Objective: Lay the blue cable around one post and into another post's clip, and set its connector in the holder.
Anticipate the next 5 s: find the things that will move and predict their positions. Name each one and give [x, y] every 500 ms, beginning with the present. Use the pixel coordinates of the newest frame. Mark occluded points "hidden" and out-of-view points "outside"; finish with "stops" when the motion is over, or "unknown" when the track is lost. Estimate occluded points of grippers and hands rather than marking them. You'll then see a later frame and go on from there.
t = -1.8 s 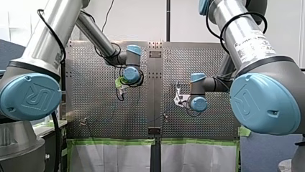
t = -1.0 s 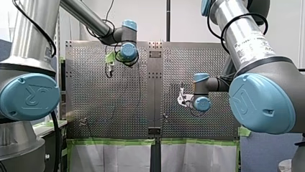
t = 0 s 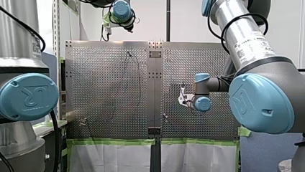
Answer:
robot's left gripper: [130, 26] [130, 35] [128, 39] [124, 41] [120, 44] [117, 47] [114, 48] [113, 48] [110, 46] stops

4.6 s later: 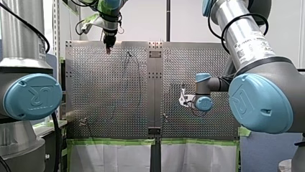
robot's left gripper: [110, 47] [110, 47] [114, 54] [122, 72] [130, 96] [132, 111] [133, 117] [138, 121] [144, 120] [150, 113] [155, 115]
robot's right gripper: [194, 100] [194, 100] [194, 100] [193, 99] [192, 97] [189, 98] [188, 95] stops

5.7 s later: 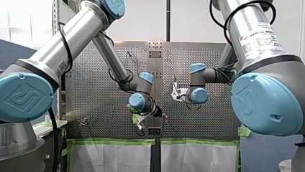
robot's left gripper: [160, 113] [160, 112] [159, 108] [158, 115] [156, 117] [156, 116] [158, 117] [159, 117] [159, 120] [160, 120] [156, 119]
robot's right gripper: [186, 94] [186, 94] [188, 96] [188, 103] [190, 110] [196, 109] [201, 114] [201, 113] [201, 118] stops

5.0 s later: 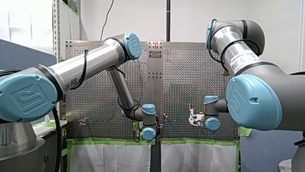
robot's left gripper: [156, 119] [156, 118] [156, 117] [157, 117] [156, 116] [157, 118] [159, 120] [158, 119] [160, 122] [165, 118] [167, 116]
robot's right gripper: [203, 117] [204, 116] [207, 115] [209, 114] [211, 113] stops

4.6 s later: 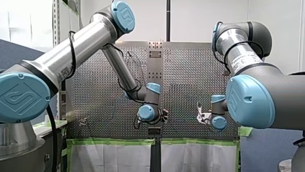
robot's left gripper: [165, 117] [167, 117] [167, 117] [166, 118] [164, 120] [163, 120] [163, 120] [163, 120] [161, 117] [153, 106] [142, 91]

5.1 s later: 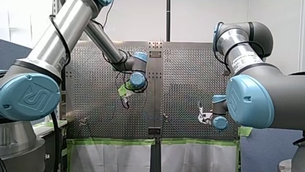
blue cable: [141, 100] [141, 100] [141, 100] [141, 100] [141, 100] [141, 100] [141, 100] [142, 98] [142, 97] [143, 95] [144, 91]
robot's left gripper: [141, 89] [137, 75] [128, 60] [127, 63] [124, 65] [126, 67] [123, 70] stops
robot's right gripper: [213, 115] [213, 115] [213, 115] [213, 115] [213, 116] [213, 116] [213, 115] [215, 108] [213, 98] [214, 84] [219, 73]

